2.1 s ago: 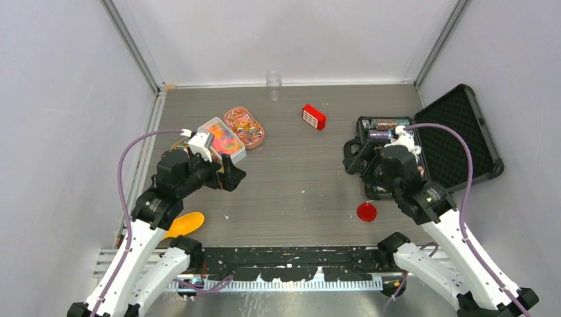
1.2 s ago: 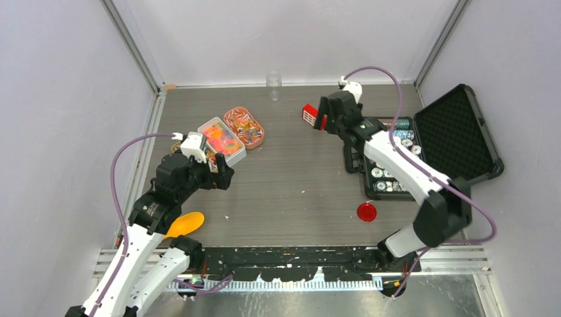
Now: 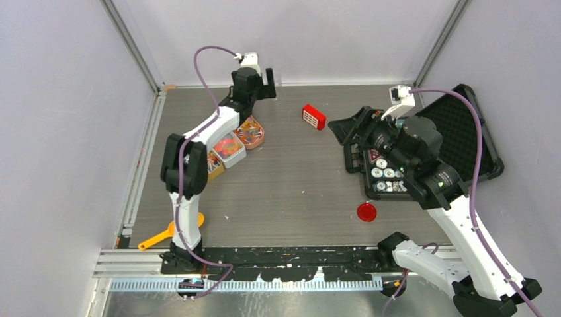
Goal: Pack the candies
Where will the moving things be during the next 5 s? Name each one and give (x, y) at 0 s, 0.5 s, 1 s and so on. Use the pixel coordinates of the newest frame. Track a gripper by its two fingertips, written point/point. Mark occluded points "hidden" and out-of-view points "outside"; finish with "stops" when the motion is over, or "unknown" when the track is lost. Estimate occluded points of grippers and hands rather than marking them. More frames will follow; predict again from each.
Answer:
robot's left gripper: (250, 87)/(273, 85) (263, 76)/(284, 77) (266, 79)/(284, 80) (271, 83)/(281, 85) (286, 91)/(298, 95) (266, 82)/(289, 87) (269, 81)/(289, 86) (269, 82)/(282, 85) (274, 96)/(288, 101) (297, 130)/(311, 139) (294, 140)/(308, 148)
robot's right gripper: (329, 123)/(349, 123) (326, 128)/(347, 128) (324, 128)/(346, 128) (325, 127)/(347, 127) (333, 132)/(354, 132) (335, 132)/(356, 134) (328, 132)/(350, 133) (322, 129)/(344, 131) (328, 128)/(350, 129) (346, 131)/(368, 133) (349, 139)/(371, 141)

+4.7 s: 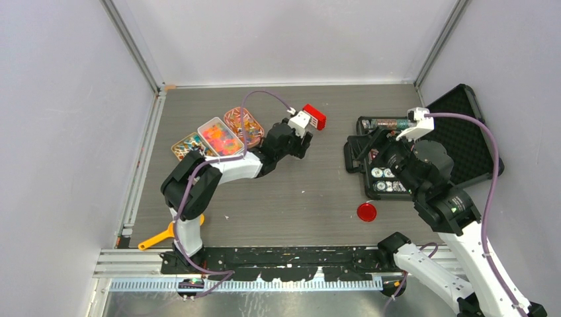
yellow scoop: (175, 229) (175, 229) (175, 229) (175, 229) (175, 229) (175, 229) (176, 220) (177, 200) (185, 178) (237, 152) (282, 173)
robot's left gripper: (295, 135)/(309, 143) (292, 140)/(309, 151) (275, 130)/(300, 138) (204, 160)/(227, 145) (176, 220)/(184, 198) (189, 228)/(192, 209) (188, 217)/(188, 216) (178, 201)/(179, 200) (189, 170)/(190, 170) (243, 174)/(243, 174) (257, 191)/(257, 191)
robot's right gripper: (349, 136)/(371, 138) (349, 140)/(370, 142) (347, 144)/(367, 146) (343, 146)/(363, 148) (340, 146)/(360, 148) (340, 145)/(359, 147) (344, 145)/(363, 147) (345, 145)/(364, 147) (341, 145)/(360, 147) (337, 143)/(358, 144) (323, 154)/(341, 146)

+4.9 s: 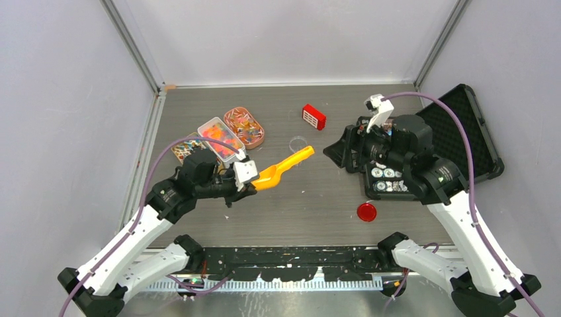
yellow scoop: (280, 170) (290, 185) (295, 192) (296, 192) (296, 191) (296, 189) (297, 169) (298, 149) (287, 128) (268, 127) (261, 130)
robot's left gripper: (257, 190)/(257, 191) (264, 201)/(263, 201) (267, 204)/(267, 205) (269, 202)/(269, 203) (268, 204)/(268, 204) (268, 204)/(268, 204) (262, 188)/(263, 206) (220, 155)/(243, 177) (178, 153)/(210, 157) (175, 157)/(207, 161) (174, 157)/(207, 161)
robot's right gripper: (325, 150)/(344, 143) (316, 172)/(329, 163) (308, 191)/(317, 179) (304, 197)/(311, 186) (305, 195)/(308, 190) (306, 192)/(308, 188) (306, 188)/(309, 183) (306, 154)/(312, 151) (285, 125)/(291, 123) (264, 129)/(270, 126) (260, 132)/(266, 129)

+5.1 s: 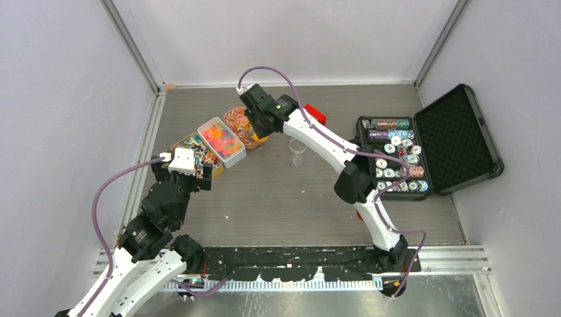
yellow scoop: (260, 130) (254, 129) (252, 130) (254, 131) (257, 134) (260, 135) (262, 127) (275, 111) (307, 131) (316, 137) (312, 146)
robot's right gripper: (261, 134)/(266, 131) (257, 134)/(262, 131) (256, 136)/(261, 133) (259, 141)/(264, 138) (262, 145)/(267, 142) (263, 144)/(268, 141) (267, 138)/(272, 135) (286, 129)/(292, 125) (317, 147)/(323, 143) (329, 152)/(335, 147) (325, 160)/(331, 154)

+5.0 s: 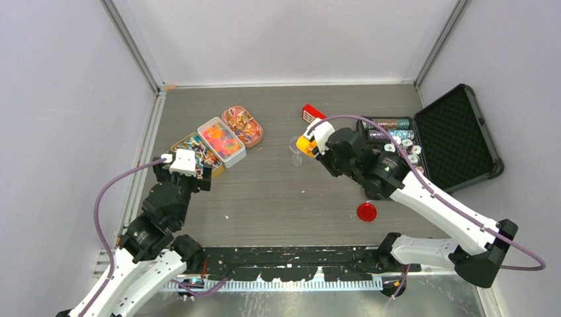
yellow scoop: (312, 147) (312, 147) (312, 146) (310, 143) (298, 131) (280, 122) (266, 126) (257, 128) (253, 130) stops
robot's left gripper: (175, 157)/(206, 162) (176, 157)/(206, 162) (175, 157)/(206, 162) (175, 157)/(206, 162) (180, 155)/(211, 160) (179, 151)/(204, 139) (187, 108)/(188, 107) (206, 104)/(206, 104) (221, 108)/(222, 108) (224, 114)/(224, 114) (224, 115)/(224, 115)
robot's right gripper: (325, 160)/(330, 154) (324, 158)/(329, 153) (324, 159)/(329, 153) (326, 157)/(331, 151) (314, 144)/(319, 138) (277, 124)/(282, 119) (265, 131)/(271, 127) (262, 136)/(267, 132) (258, 137)/(263, 133) stops

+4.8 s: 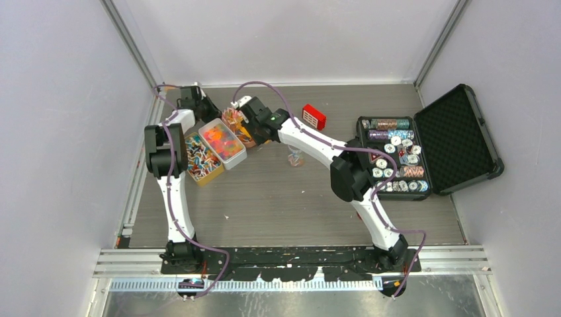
yellow scoop: (249, 130) (250, 130) (251, 130) (253, 132) (256, 128) (268, 119) (291, 124) (306, 135) (311, 142) stops
robot's left gripper: (224, 115)/(224, 115) (224, 114)/(224, 114) (224, 112)/(225, 112) (224, 112)/(225, 112) (222, 107)/(225, 105) (206, 96)/(222, 85) (202, 117)/(221, 106) (215, 157)/(237, 152) (214, 161)/(237, 160) stops
robot's right gripper: (257, 140)/(262, 136) (259, 142)/(263, 138) (261, 144)/(266, 141) (264, 145)/(268, 141) (266, 140)/(271, 136) (281, 136)/(286, 132) (310, 141)/(316, 136) (326, 153)/(331, 147) (333, 156)/(337, 150) stops

